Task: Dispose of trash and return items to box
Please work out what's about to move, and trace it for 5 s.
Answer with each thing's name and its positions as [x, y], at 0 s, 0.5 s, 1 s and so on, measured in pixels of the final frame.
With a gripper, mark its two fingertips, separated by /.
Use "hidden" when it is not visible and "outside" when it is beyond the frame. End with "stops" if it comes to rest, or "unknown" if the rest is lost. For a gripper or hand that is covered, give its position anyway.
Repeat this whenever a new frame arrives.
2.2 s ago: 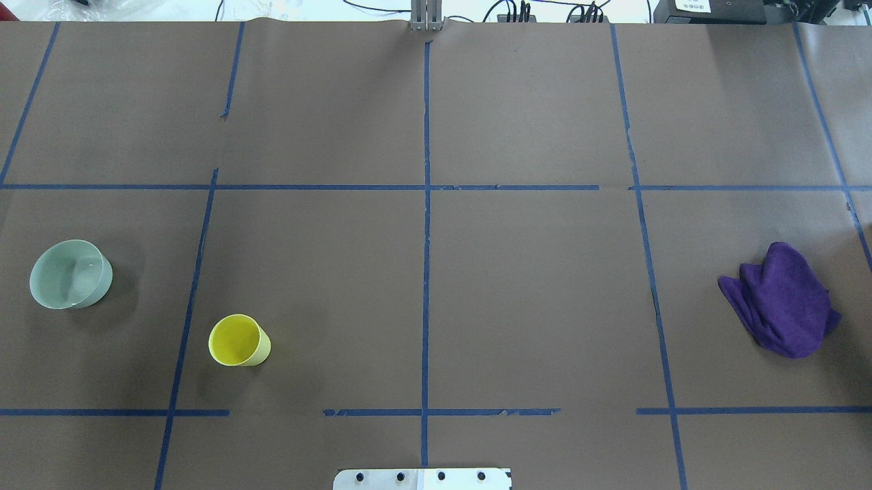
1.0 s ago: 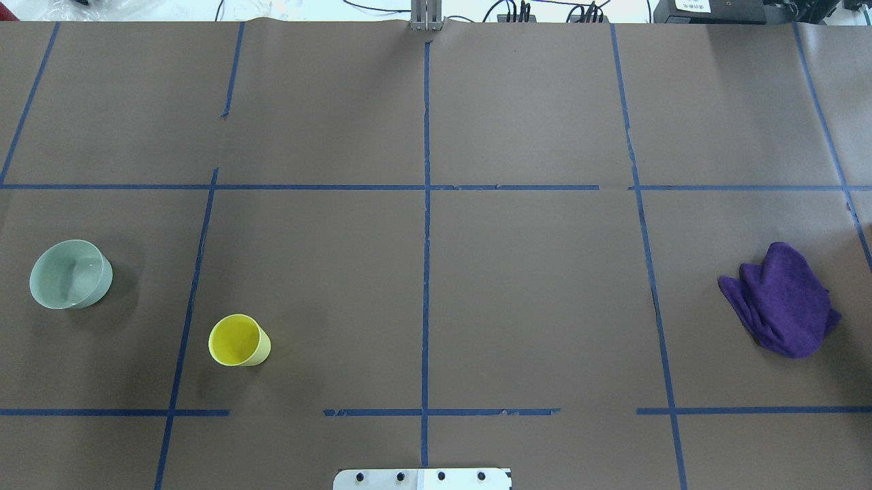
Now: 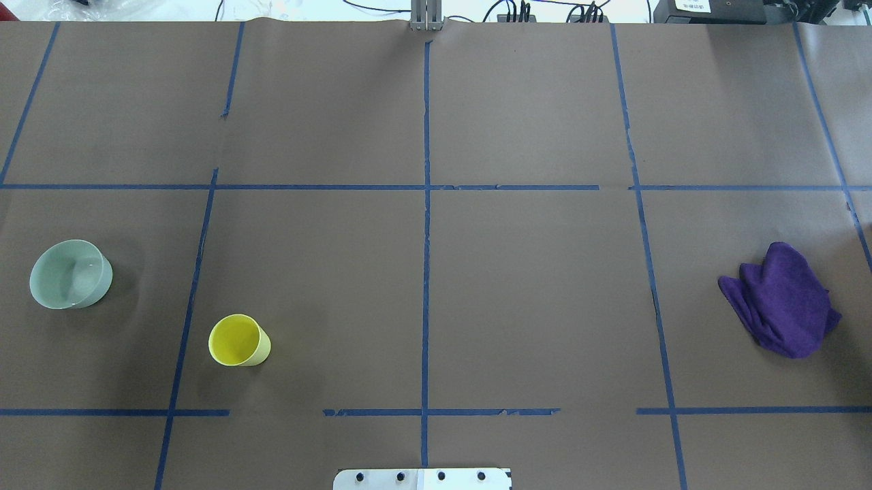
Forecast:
yellow cup: [240, 340] [240, 340] [240, 340] [240, 340] [240, 340] [240, 340] [240, 340] [208, 309] [151, 253] [97, 200] hidden
left gripper: outside [117, 229]/[120, 220] [168, 263]/[171, 254] [235, 312]/[238, 303] [233, 331]/[236, 323] [232, 339]/[235, 328] [230, 345]/[234, 330] [196, 317]/[200, 302] [139, 263]/[141, 252] [83, 211]/[84, 203] outside

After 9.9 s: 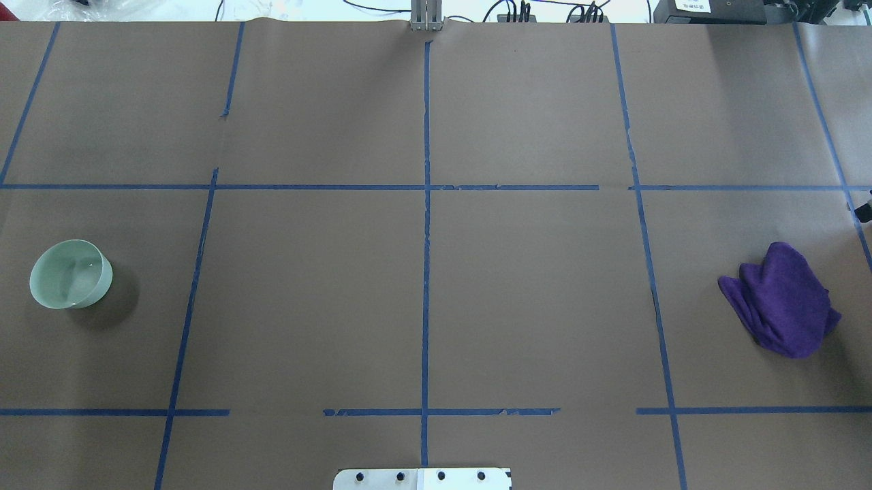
purple cloth: [782, 301] [782, 301] [782, 301] [782, 301] [800, 292] [820, 283] [832, 278] hidden hidden hidden hidden
right gripper: [860, 220]/[854, 211] [812, 250]/[808, 241] [787, 269]/[784, 261] [780, 279]/[779, 272] outside outside outside outside outside outside outside

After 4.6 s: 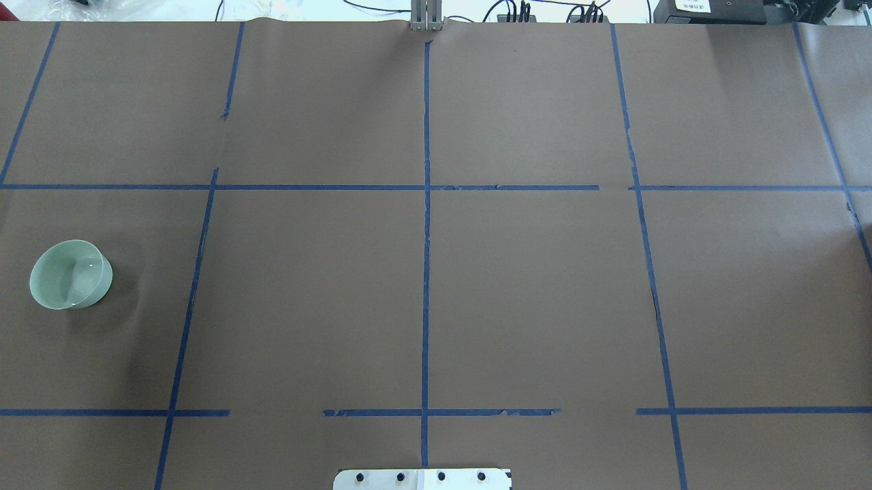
pale green bowl: [71, 275] [71, 275] [71, 275] [71, 275] [71, 275] [71, 275] [69, 275] [56, 275] [43, 276] [34, 276] hidden
left gripper: outside [16, 256]/[20, 248] [16, 256]/[20, 248] [16, 257]/[20, 249] [34, 271]/[38, 263] [46, 281]/[49, 273] [53, 289]/[55, 281] [37, 285]/[40, 277] [21, 281]/[25, 272] [11, 278]/[15, 270] outside

